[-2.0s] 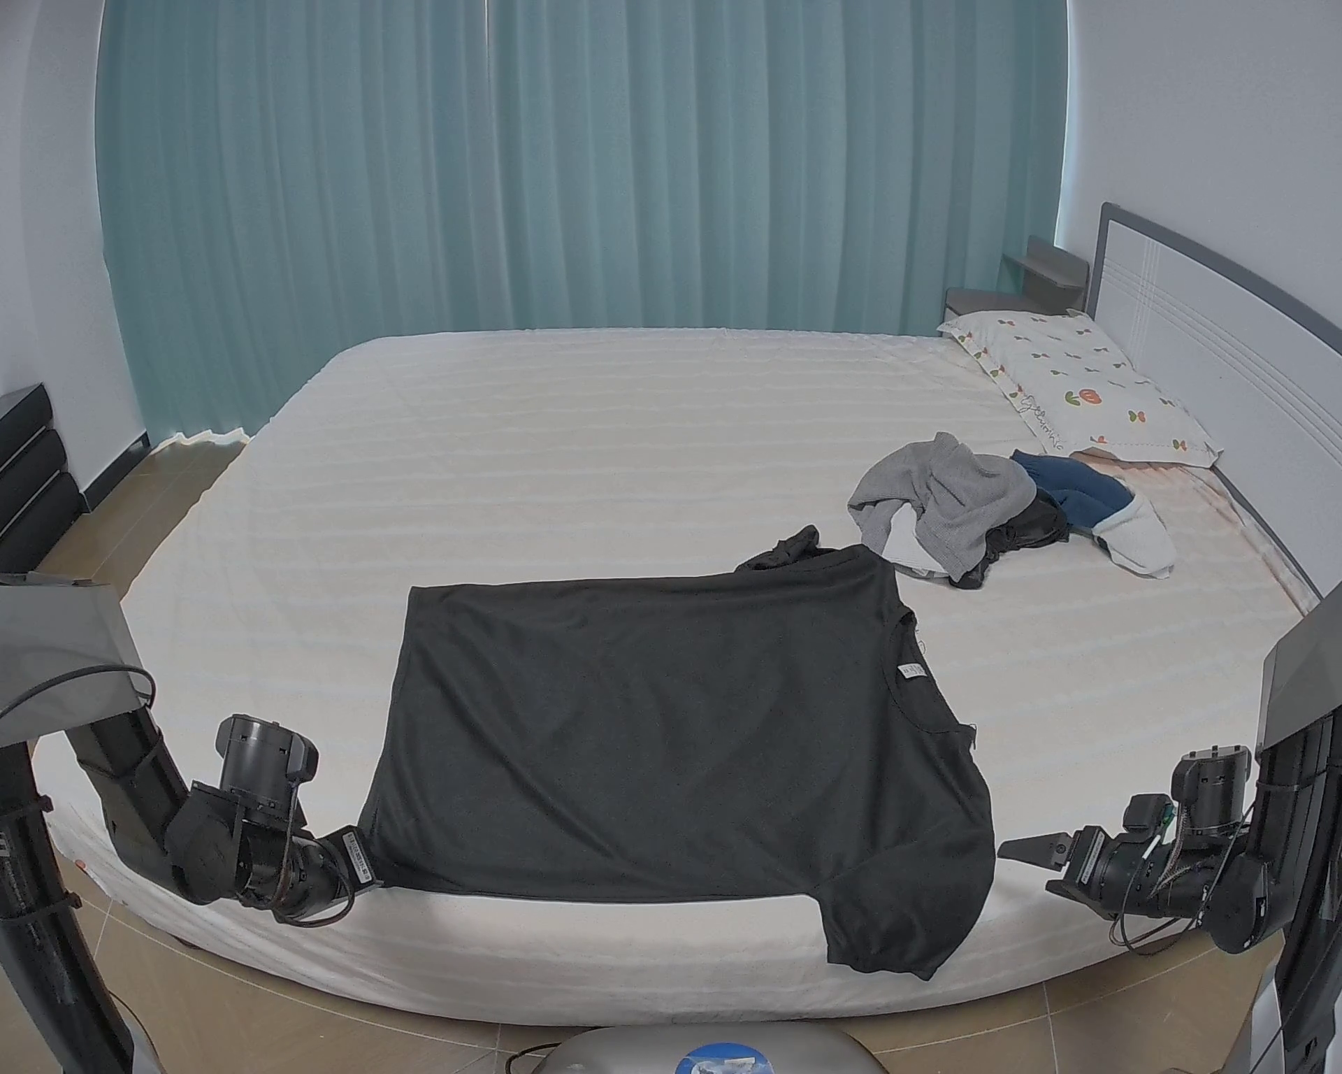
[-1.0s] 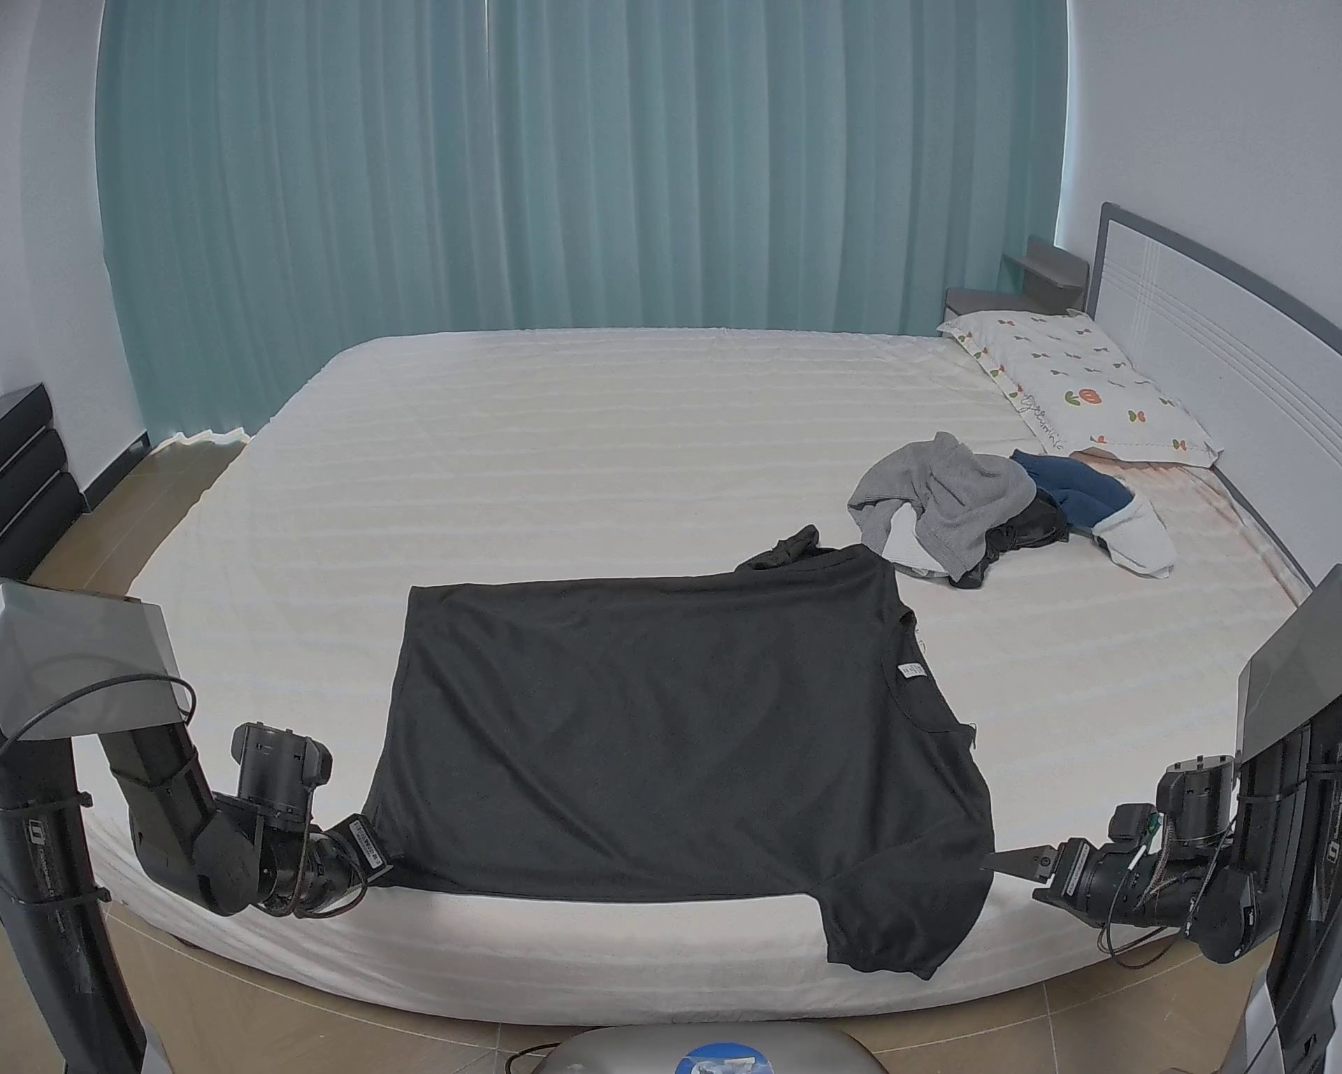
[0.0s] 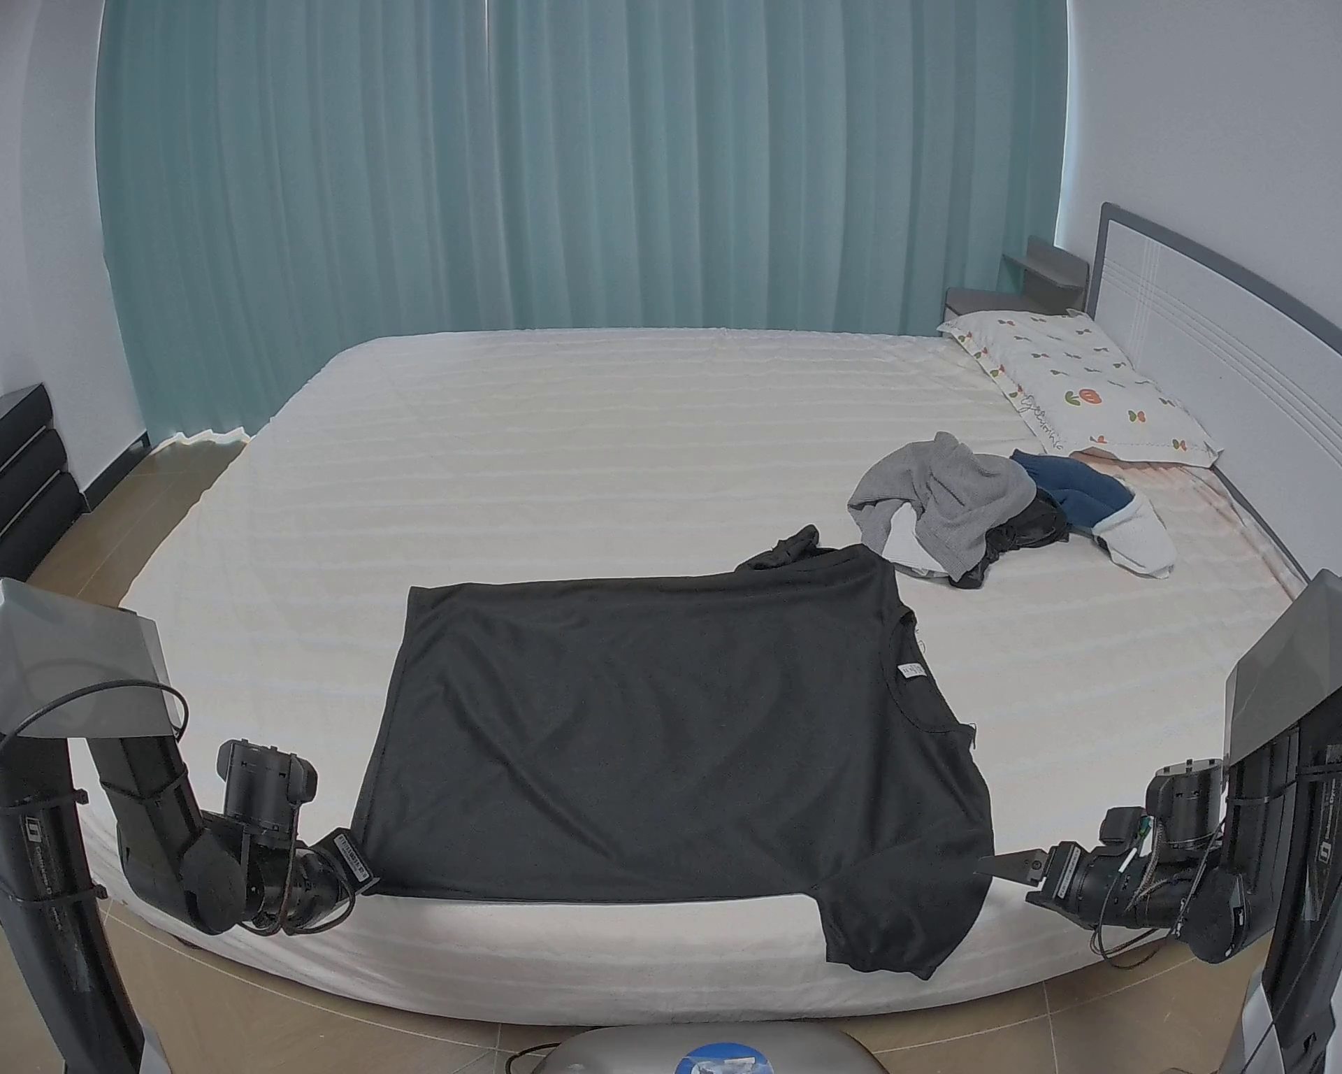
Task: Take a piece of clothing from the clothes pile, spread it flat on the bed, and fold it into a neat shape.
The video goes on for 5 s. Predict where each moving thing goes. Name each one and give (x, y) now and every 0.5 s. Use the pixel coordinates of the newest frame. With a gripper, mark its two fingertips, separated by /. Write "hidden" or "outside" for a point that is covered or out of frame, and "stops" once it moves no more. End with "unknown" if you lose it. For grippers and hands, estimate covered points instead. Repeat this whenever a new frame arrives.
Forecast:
black T-shirt: (686, 745) (686, 745) (686, 745) (686, 745) (688, 747) (690, 754) (691, 770) (692, 789) (695, 806) (697, 788) (698, 763)
robot's left gripper: (355, 883)/(359, 881) (352, 880)/(356, 877) (352, 880)/(356, 877) (352, 880)/(356, 877) (350, 879)/(354, 876) (329, 887)/(333, 884) (322, 903)/(327, 902) (315, 931)/(320, 930) (309, 954)/(314, 954) (312, 871)/(317, 869) (322, 794)/(326, 792)
robot's right gripper: (981, 857)/(1030, 888) (950, 860)/(1006, 882) (930, 860)/(988, 874) (966, 872)/(970, 873) (992, 896)/(995, 897) (1010, 895)/(1013, 896) (1017, 928)/(1020, 928) (1031, 943)/(1035, 943) (1043, 970)/(1046, 969) (1053, 866)/(1056, 866) (1046, 803)/(1049, 803)

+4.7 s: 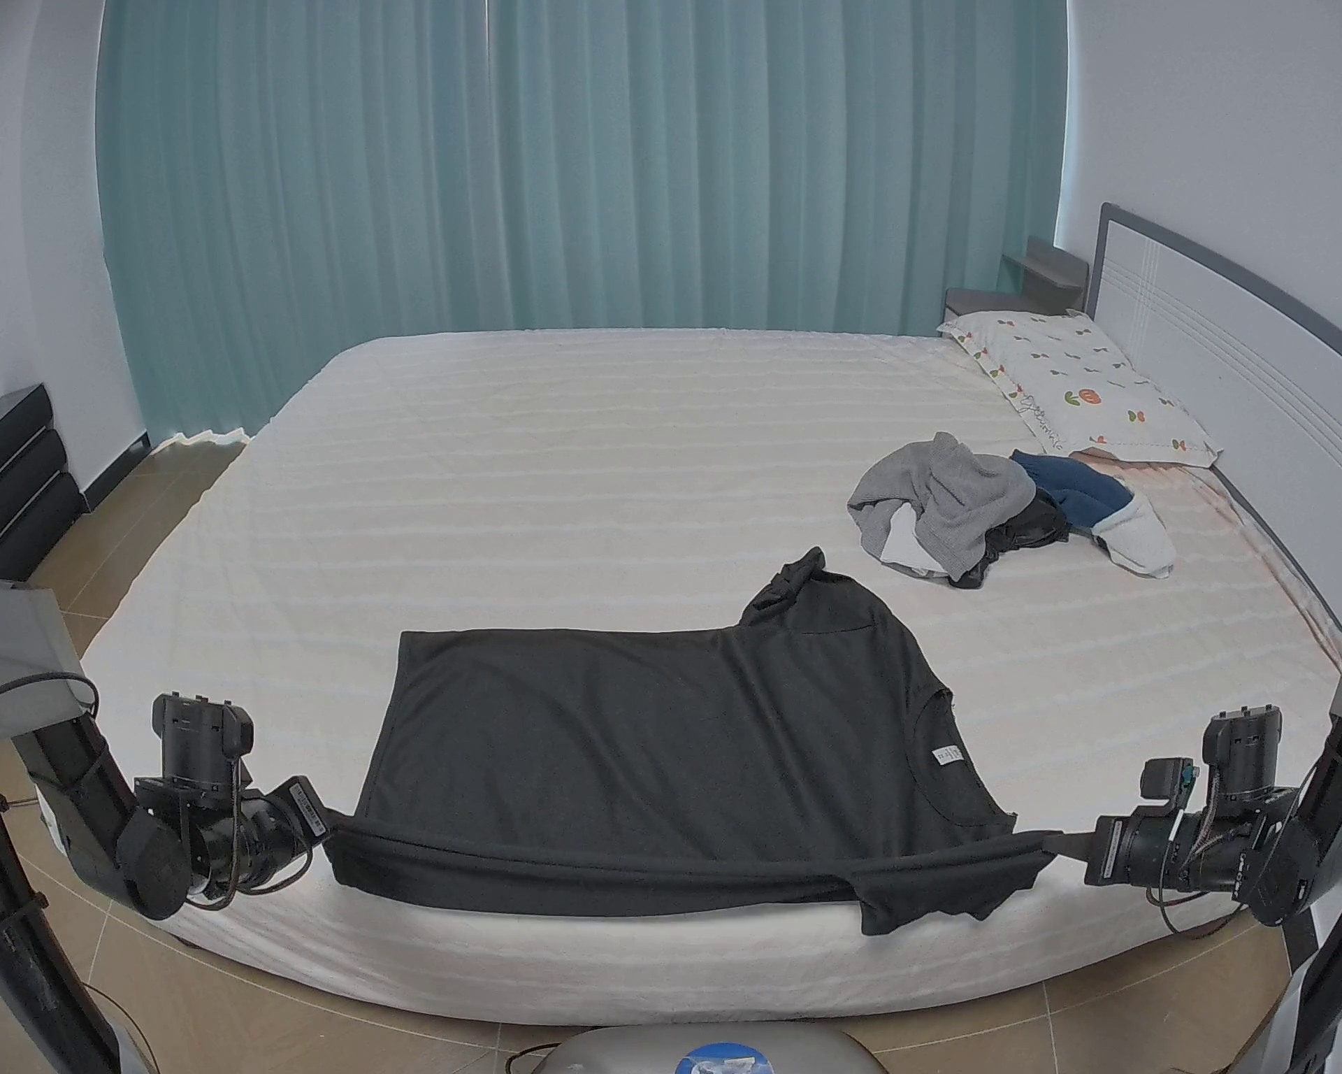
robot's left gripper: (317, 820)/(321, 817) (324, 780)/(328, 777) (317, 791)/(321, 788) (313, 812)/(317, 809) (329, 788)/(332, 785) (355, 778)/(359, 775) (372, 780)/(376, 777) (377, 783)/(381, 779) (363, 798)/(396, 771) (339, 806)/(400, 747) (327, 784)/(382, 714)
robot's right gripper: (1051, 826)/(1054, 826) (1044, 785)/(1048, 786) (1049, 812)/(1052, 812) (1051, 849)/(1054, 848) (1033, 786)/(1036, 785) (994, 755)/(997, 754) (974, 747)/(977, 747) (966, 753)/(969, 753) (936, 748)/(985, 755) (963, 720)/(1015, 745) (1009, 711)/(1046, 765)

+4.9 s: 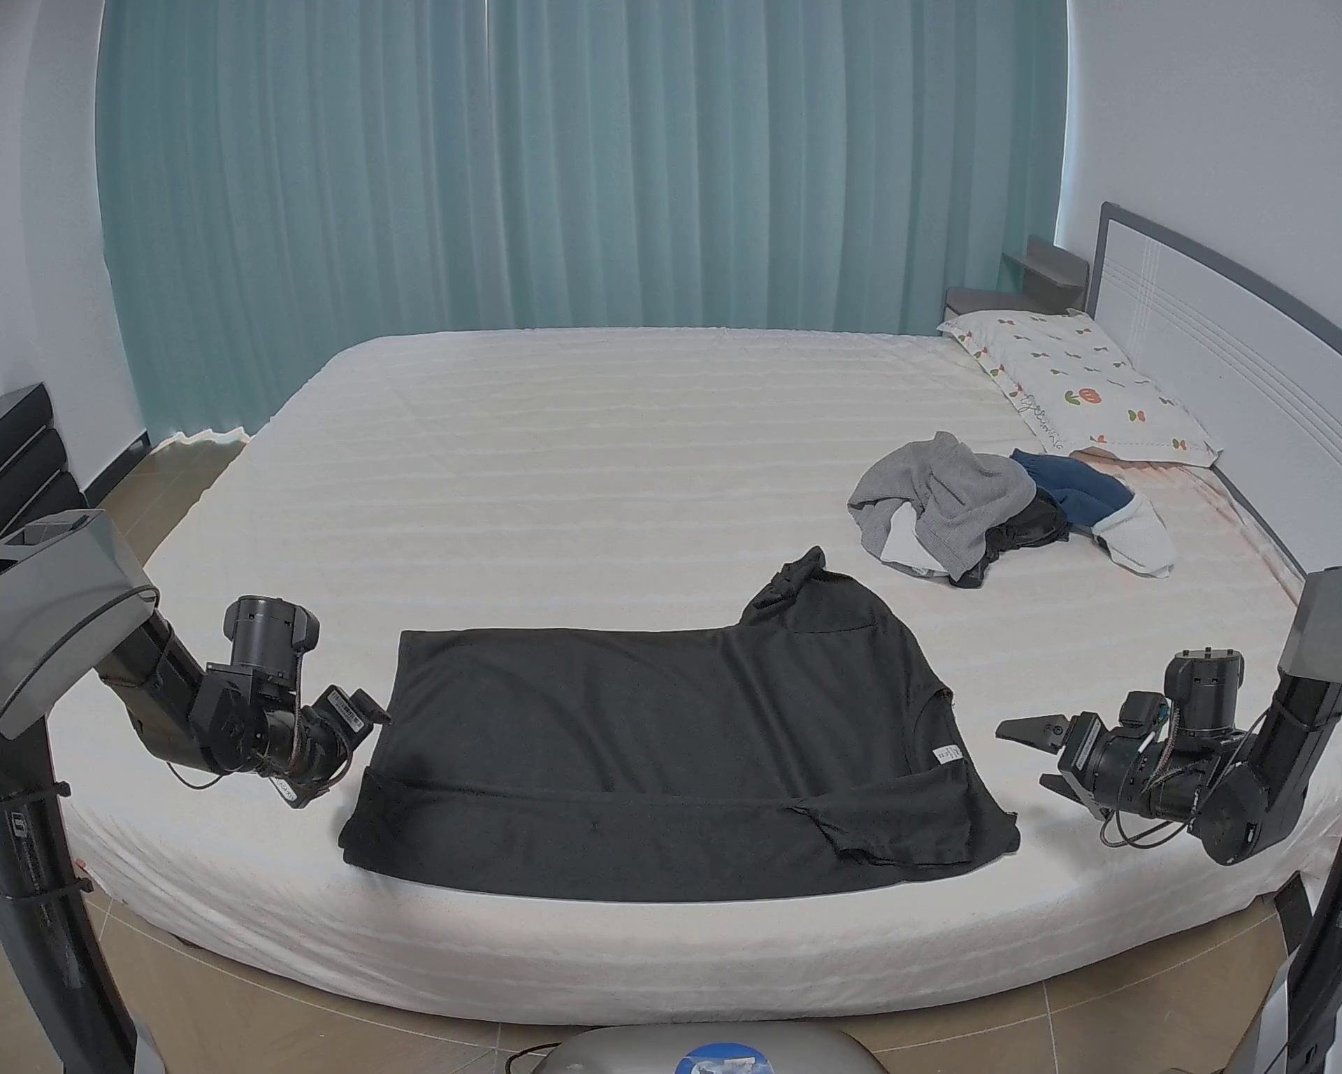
black T-shirt: (692, 759) (694, 757) (692, 759) (692, 780) (691, 792) stops
robot's left gripper: (326, 786)/(383, 719) (339, 784)/(395, 714) (340, 780)/(397, 710) (341, 773)/(396, 702) (346, 767)/(398, 694) (347, 740)/(399, 667) (387, 676)/(441, 614) (383, 659)/(437, 610) (387, 676)/(442, 631) (403, 660)/(406, 657) (399, 668)/(402, 665)
robot's right gripper: (1006, 718)/(1046, 770) (1009, 718)/(1046, 772) (1003, 727)/(1041, 781) (1002, 729)/(1040, 782) (1001, 730)/(1039, 783) (1001, 730)/(1040, 783) (988, 747)/(1029, 798) (969, 761)/(1012, 809) (965, 762)/(1009, 809) (958, 762)/(1003, 808) (933, 659)/(986, 697)

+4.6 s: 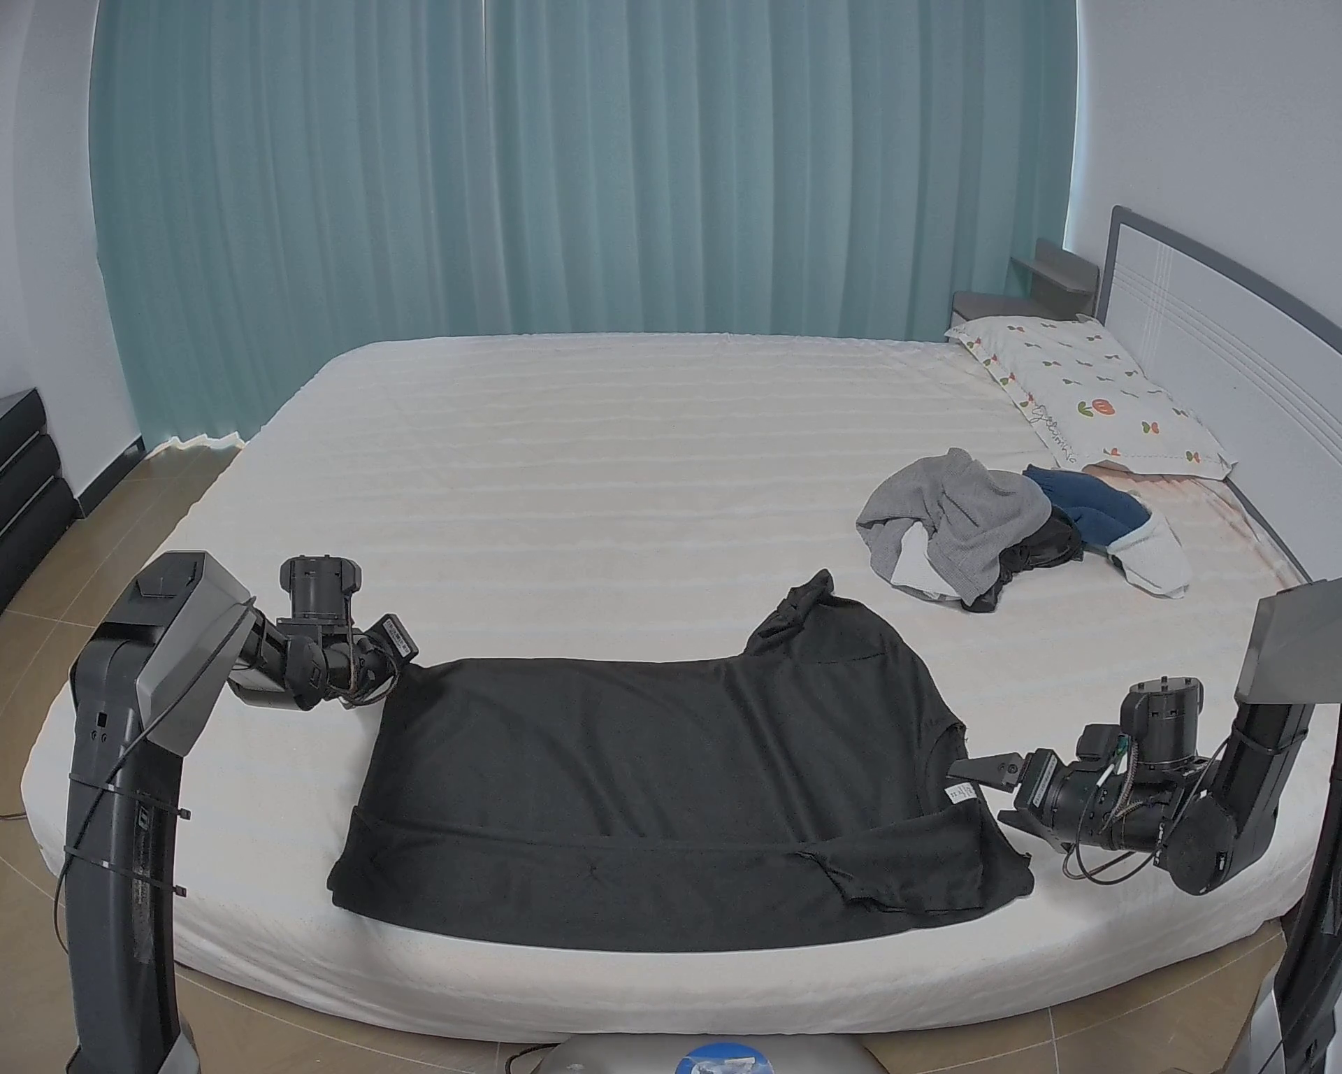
black T-shirt: (690, 799) (690, 799) (690, 799) (690, 799) (690, 798) (690, 797) (687, 792) (683, 785) (679, 778) (675, 772) (679, 787)
robot's left gripper: (402, 663)/(405, 660) (399, 668)/(402, 665) (397, 672)/(400, 669) (397, 672)/(400, 669) (397, 671)/(400, 668) (396, 671)/(398, 668) (389, 664)/(392, 661) (370, 634)/(372, 630) (366, 628)/(369, 625) (356, 623)/(358, 620) (357, 644)/(360, 641)
robot's right gripper: (955, 754)/(1001, 799) (925, 637)/(980, 673) (893, 590)/(954, 620) (876, 604)/(936, 633) (873, 610)/(926, 637) (904, 620)/(908, 621) (914, 613)/(917, 614) (934, 588)/(938, 590) (954, 583)/(957, 585) (965, 583)/(968, 585) (965, 605)/(968, 608)

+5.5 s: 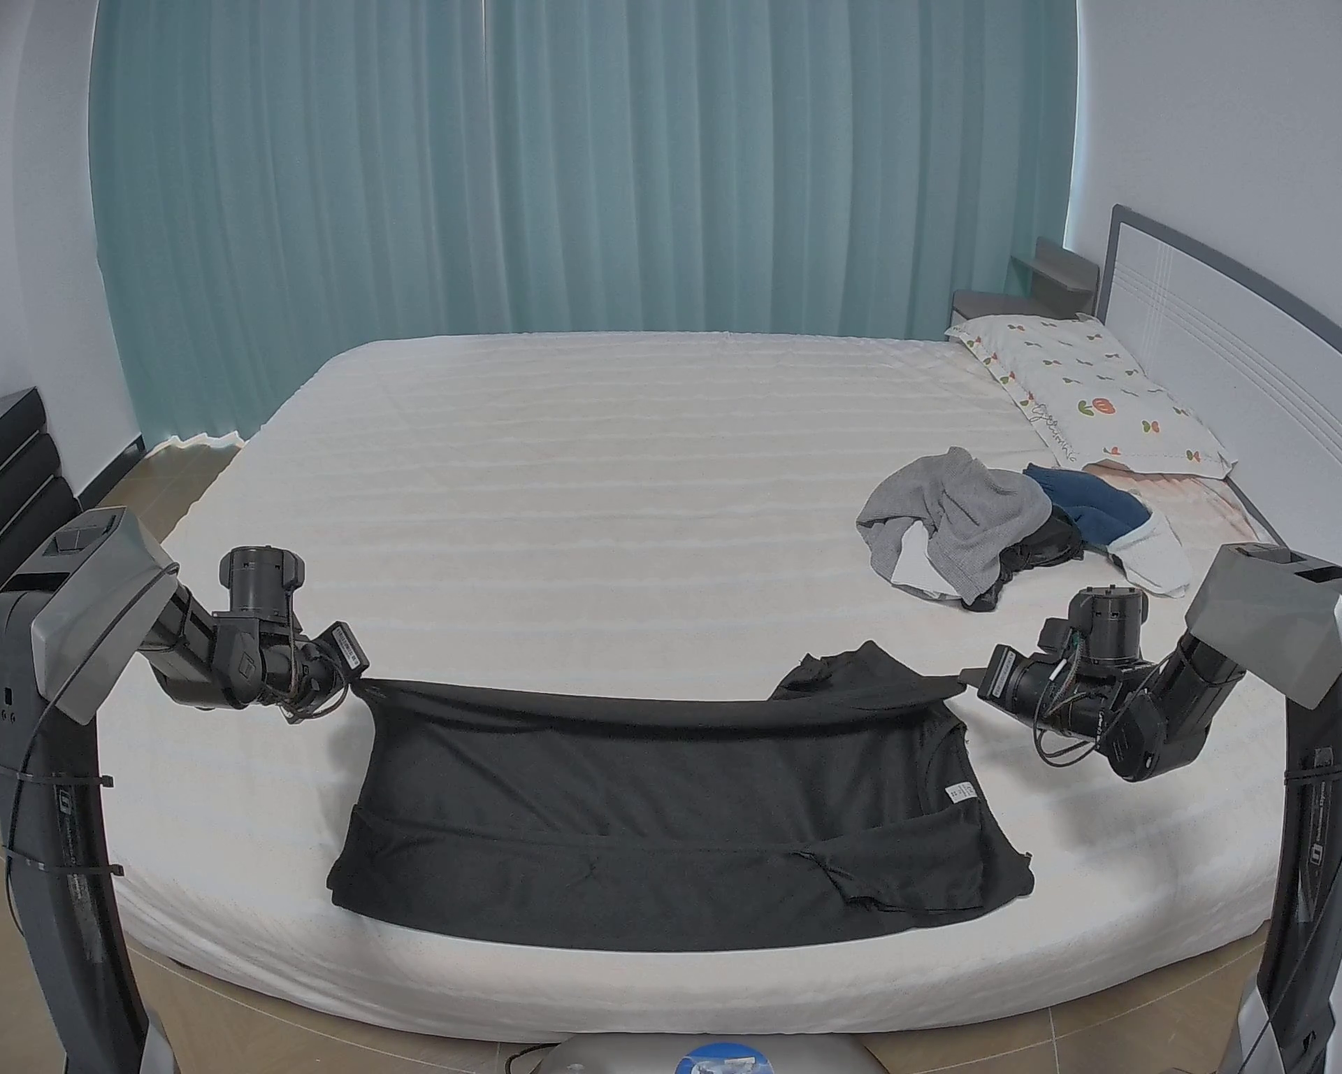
robot's left gripper: (353, 683)/(356, 680) (345, 726)/(349, 724) (342, 781)/(346, 780) (345, 802)/(349, 801) (322, 819)/(379, 803) (322, 826)/(386, 785) (332, 787)/(383, 726) stops
robot's right gripper: (970, 668)/(973, 670) (984, 716)/(987, 717) (992, 764)/(996, 765) (997, 788)/(1000, 788) (976, 790)/(1010, 795) (967, 725)/(1020, 742) (903, 726)/(956, 744) (915, 754)/(939, 763) (944, 771)/(947, 772) (925, 758)/(973, 776) (876, 710)/(938, 733)

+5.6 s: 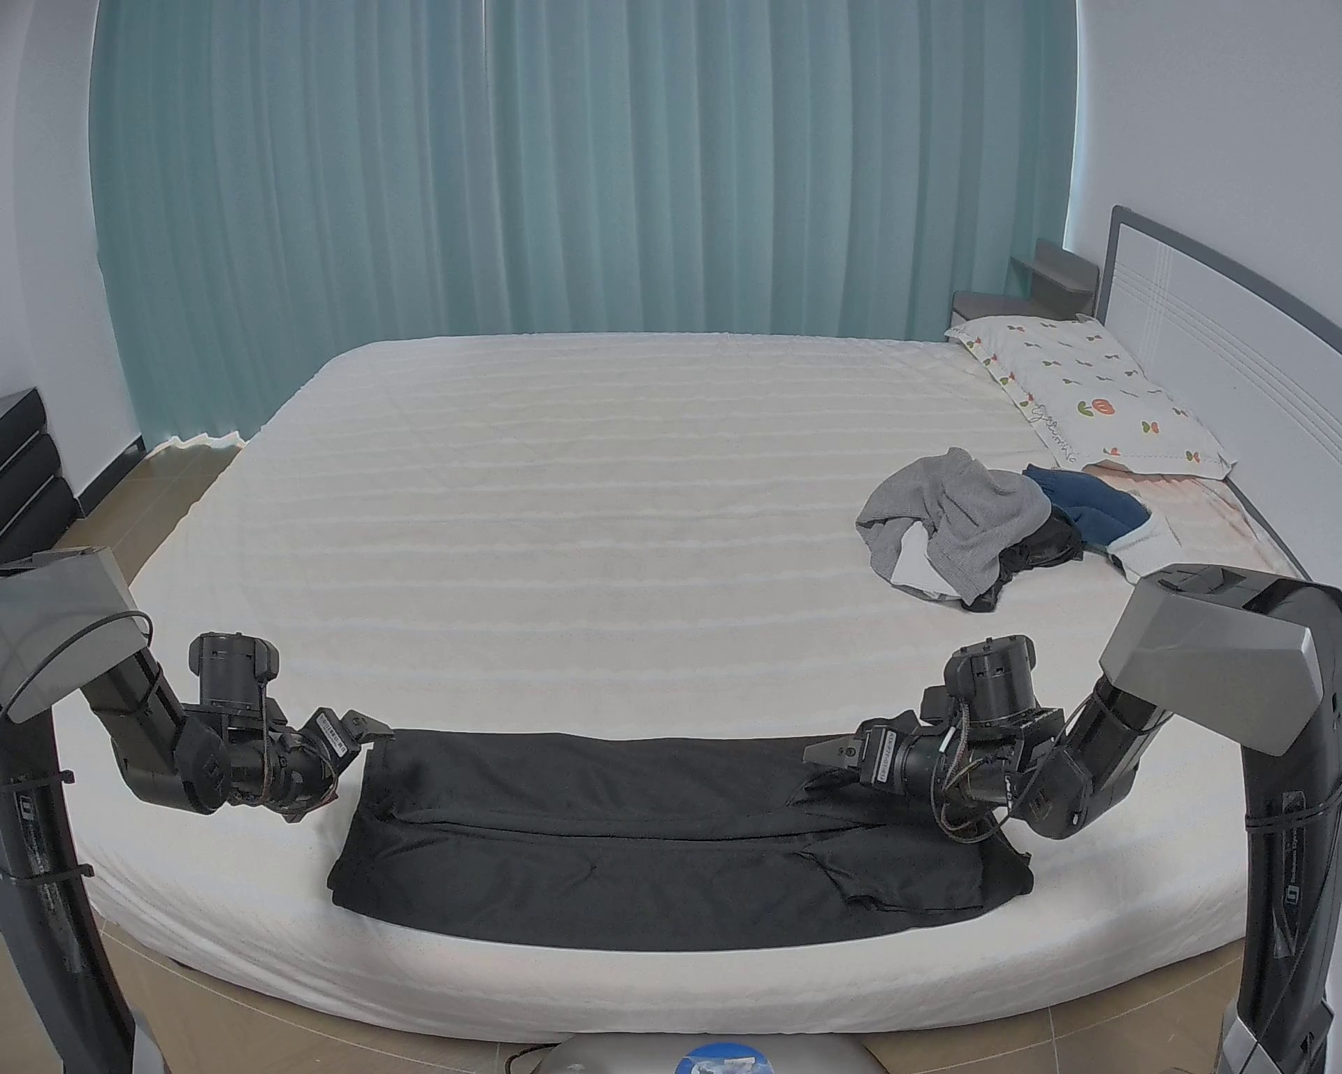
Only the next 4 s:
robot's right gripper: (806, 740)/(876, 762) (770, 720)/(842, 741) (760, 661)/(824, 700) (770, 697)/(842, 723) (747, 684)/(816, 715) (733, 694)/(802, 726) (795, 668)/(863, 706) (905, 702)/(972, 730) (924, 733)/(956, 744)

